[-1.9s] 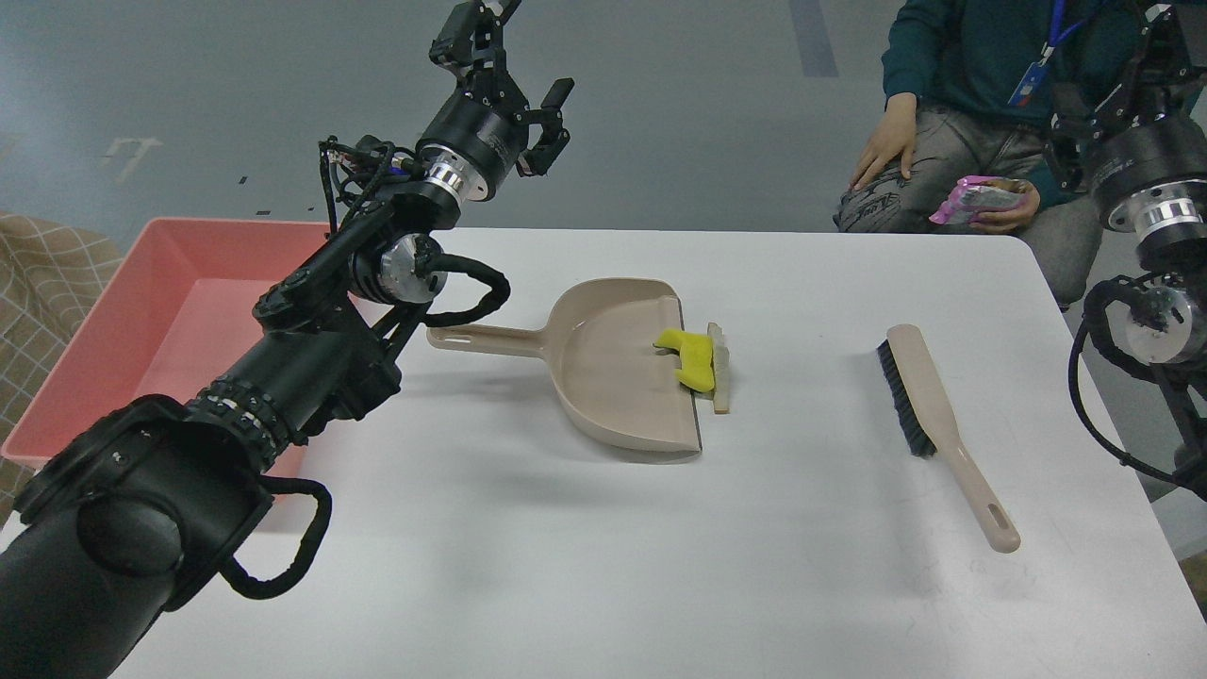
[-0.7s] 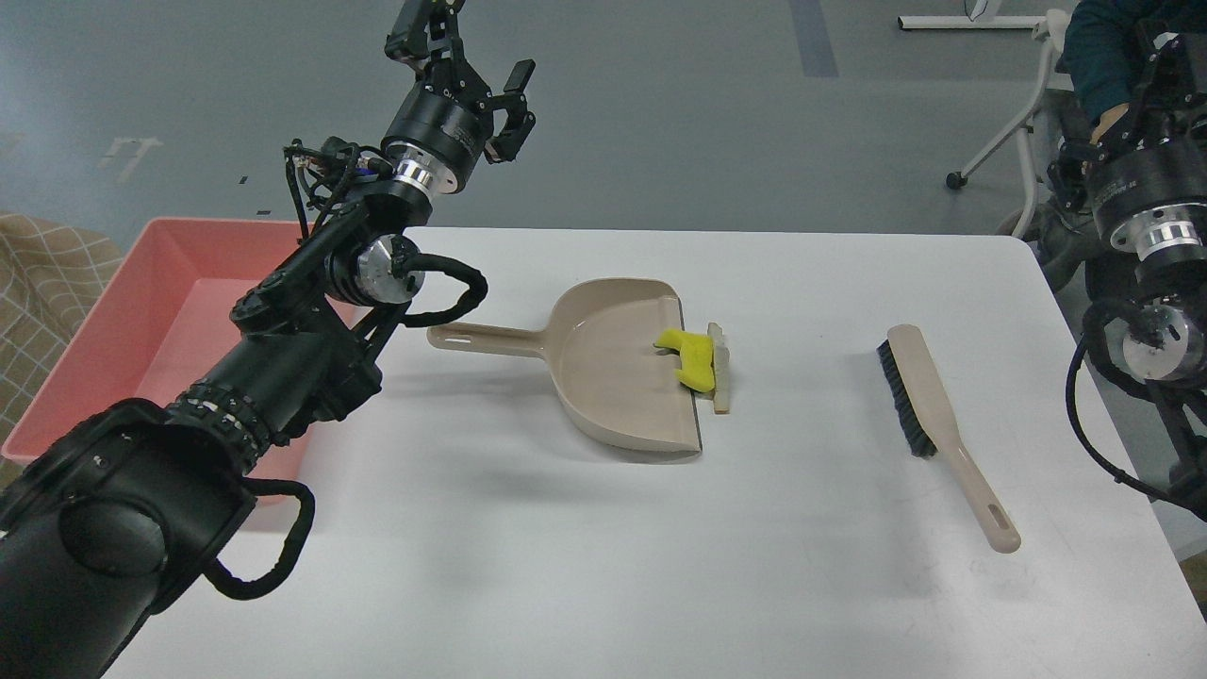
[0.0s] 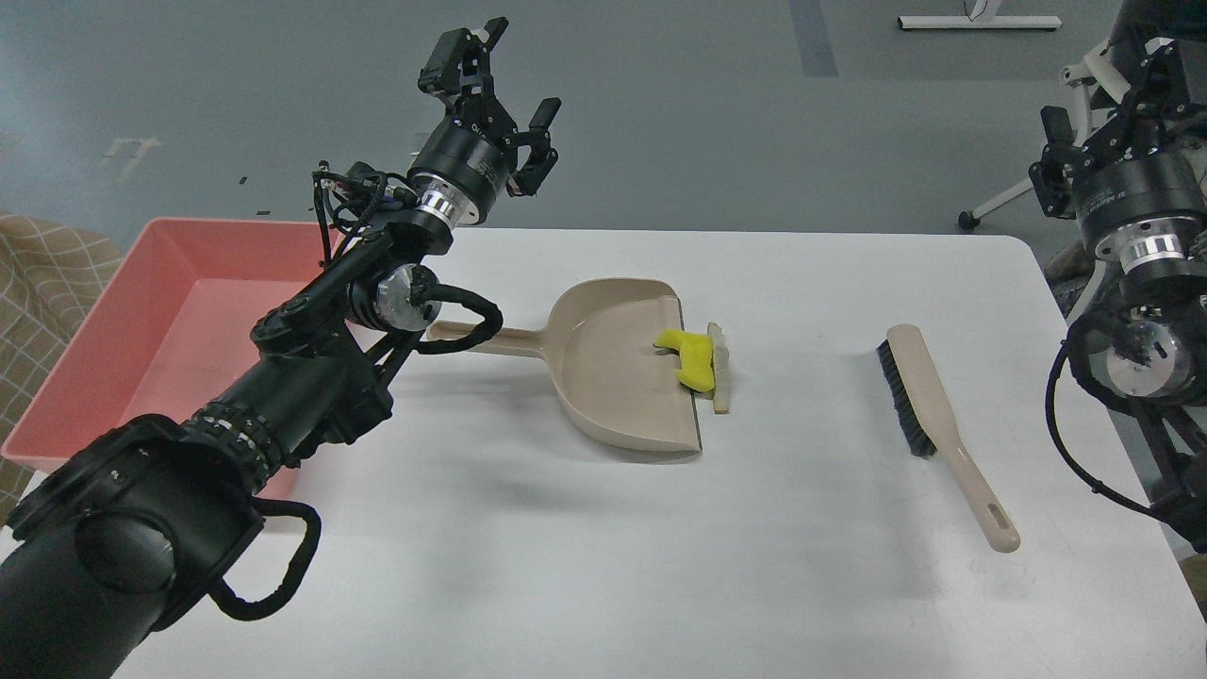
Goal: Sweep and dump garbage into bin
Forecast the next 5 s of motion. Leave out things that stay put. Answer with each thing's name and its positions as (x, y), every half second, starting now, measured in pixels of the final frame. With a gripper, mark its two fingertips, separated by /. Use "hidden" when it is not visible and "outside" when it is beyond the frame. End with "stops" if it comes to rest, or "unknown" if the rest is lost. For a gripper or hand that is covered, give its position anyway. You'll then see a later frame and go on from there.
robot's left gripper: (501, 25)/(552, 98) (542, 40)/(581, 115) (572, 31)/(593, 113) (554, 111)/(552, 186) (524, 258)/(502, 313) (498, 314)/(475, 363) (488, 325)/(465, 374) (493, 312)/(472, 359) (494, 313)/(485, 333) (488, 325)/(488, 325) (488, 304)/(488, 304)
robot's right gripper: (1138, 28)/(1055, 105) (1146, 48)/(1063, 122) (1154, 65)/(1069, 136) (1147, 65)/(1062, 136) (1145, 68)/(1060, 139) (1149, 71)/(1064, 142) (1151, 74)/(1067, 145) (1150, 76)/(1067, 147) (1157, 74)/(1072, 144) (1157, 75)/(1072, 145) (1108, 110)/(1062, 188)

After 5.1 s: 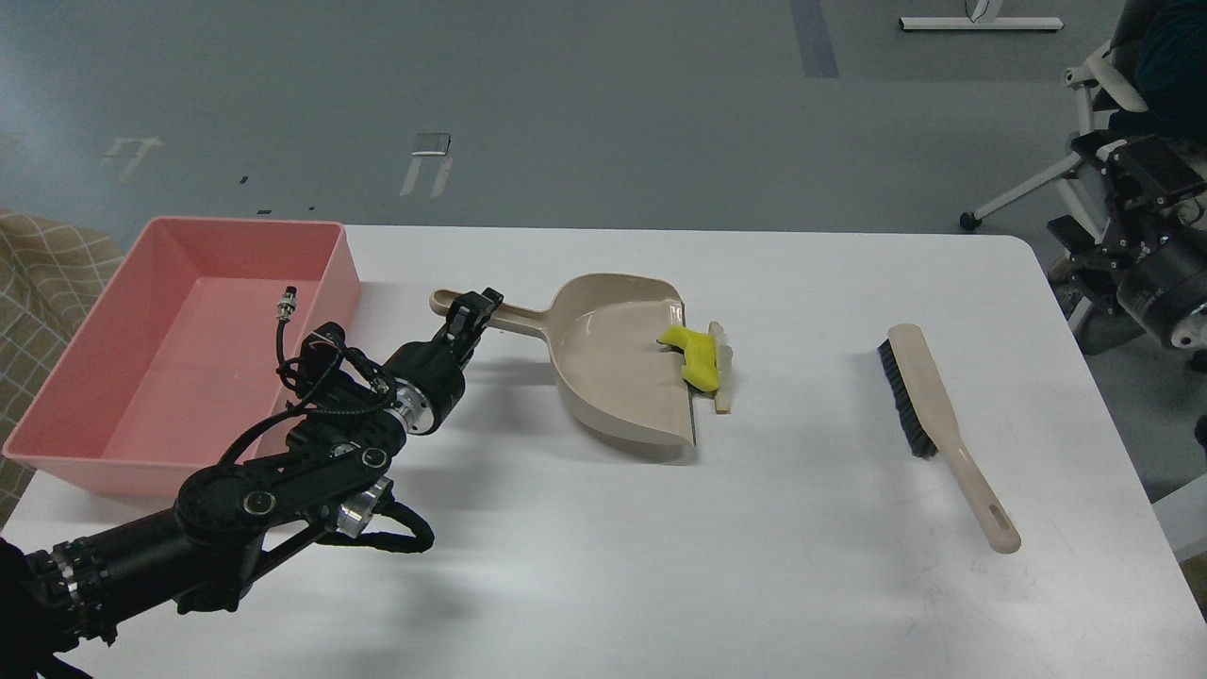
beige hand brush: (937, 422) (937, 422) (937, 422) (937, 422) (937, 422) (937, 422) (937, 422) (930, 414) (921, 378) (857, 382) (723, 373)
yellow sponge piece: (694, 356) (695, 356) (697, 356) (698, 356) (698, 356) (699, 355) (700, 355) (700, 355) (699, 357) (694, 359) (645, 379)
pale bread scrap: (722, 368) (724, 367) (726, 366) (728, 366) (728, 366) (728, 366) (728, 366) (728, 366) (729, 366) (723, 368) (688, 374)
robot's left gripper: (491, 304)/(491, 304) (498, 302)/(498, 302) (498, 302)/(498, 302) (500, 302)/(500, 302) (500, 302)/(500, 302) (496, 294)/(496, 294) (500, 295)/(500, 295) (499, 296)/(499, 296) (501, 300)/(501, 300) (507, 322)/(507, 322) (507, 321)/(507, 321)
robot's right gripper: (1084, 142)/(1057, 218) (996, 363)/(1038, 402) (985, 438)/(1045, 453) (968, 461)/(1028, 479) (952, 467)/(993, 479) (942, 472)/(982, 484) (942, 490)/(963, 496) (948, 490)/(948, 490) (940, 449)/(940, 449) (875, 452)/(875, 452) (740, 444)/(740, 444)

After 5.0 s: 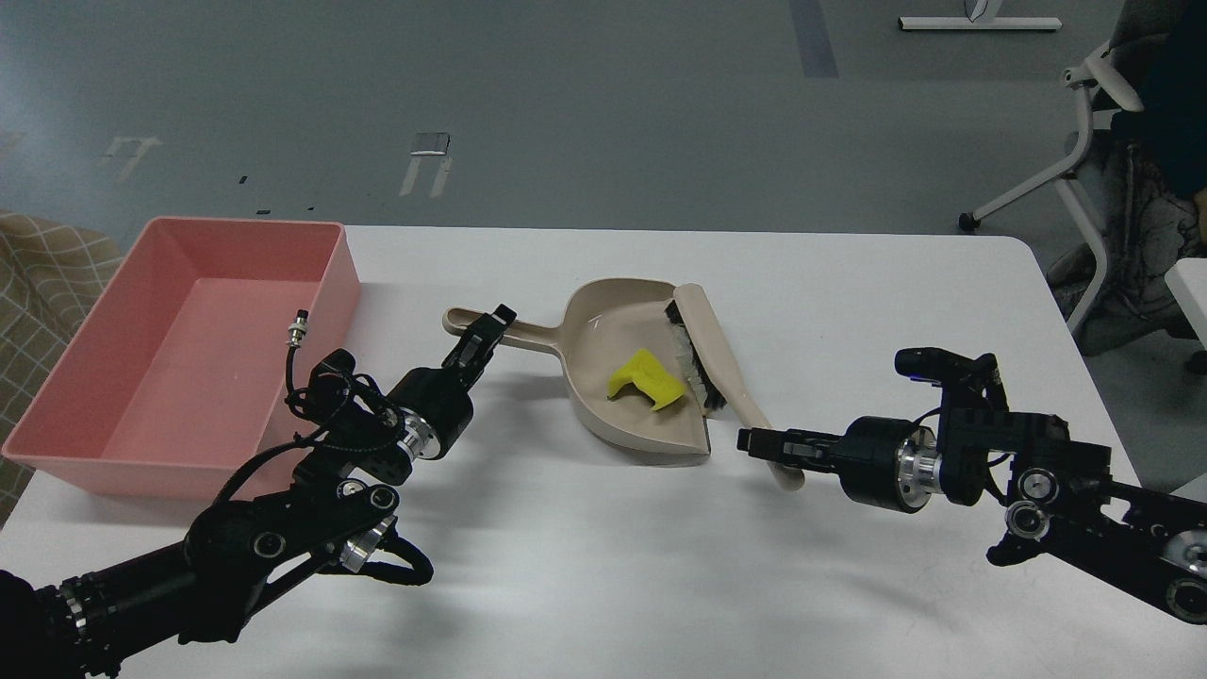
beige dustpan: (621, 360) (617, 356) (590, 273) (432, 154) (168, 162) (11, 179) (30, 162) (86, 71) (377, 143) (581, 254) (631, 325)
beige hand brush: (726, 373) (666, 360) (858, 325) (931, 334) (913, 338) (898, 338) (885, 338) (884, 338) (911, 354) (933, 370) (939, 386)
yellow sponge piece: (647, 379) (609, 379) (590, 297) (437, 184) (183, 190) (20, 219) (148, 251) (247, 327) (268, 343) stops
pale bread scrap: (690, 373) (641, 385) (624, 291) (475, 170) (224, 174) (50, 200) (195, 239) (261, 303) (275, 317) hidden (275, 317)
robot's left gripper: (507, 321)/(507, 321) (505, 312)/(505, 312) (473, 256)/(473, 256) (290, 141)/(290, 141) outside outside outside outside (181, 65)/(181, 65) (488, 226)/(488, 226) (507, 283)/(507, 283)
robot's right gripper: (747, 444)/(747, 444) (690, 437)/(690, 437) (923, 363)/(923, 363) (947, 411)/(947, 411) (926, 414)/(926, 414) (912, 413)/(912, 413) (900, 414)/(900, 414) (898, 415)/(898, 415) (918, 429)/(918, 429) (956, 448)/(956, 448) (951, 459)/(951, 459)

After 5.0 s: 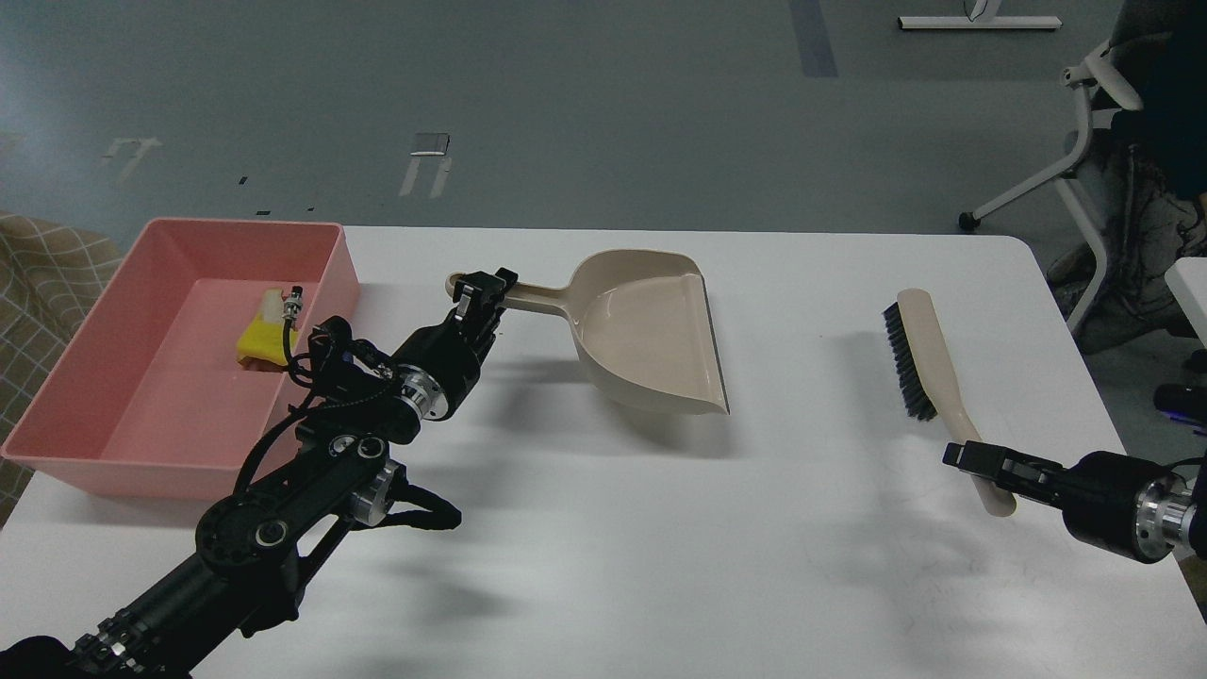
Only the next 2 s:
beige dustpan: (632, 326) (637, 349) (637, 362) stops
beige hand brush: (939, 387) (940, 391) (940, 400) (905, 415) (907, 415)
robot's left gripper: (508, 283)/(508, 283) (520, 293)/(515, 312) (524, 296)/(510, 350) (529, 336)/(512, 388) (481, 366)/(463, 416)
robot's right gripper: (951, 459)/(951, 459) (951, 463)/(952, 464) (941, 461)/(975, 478) (938, 449)/(990, 477) (1003, 416)/(1055, 453)

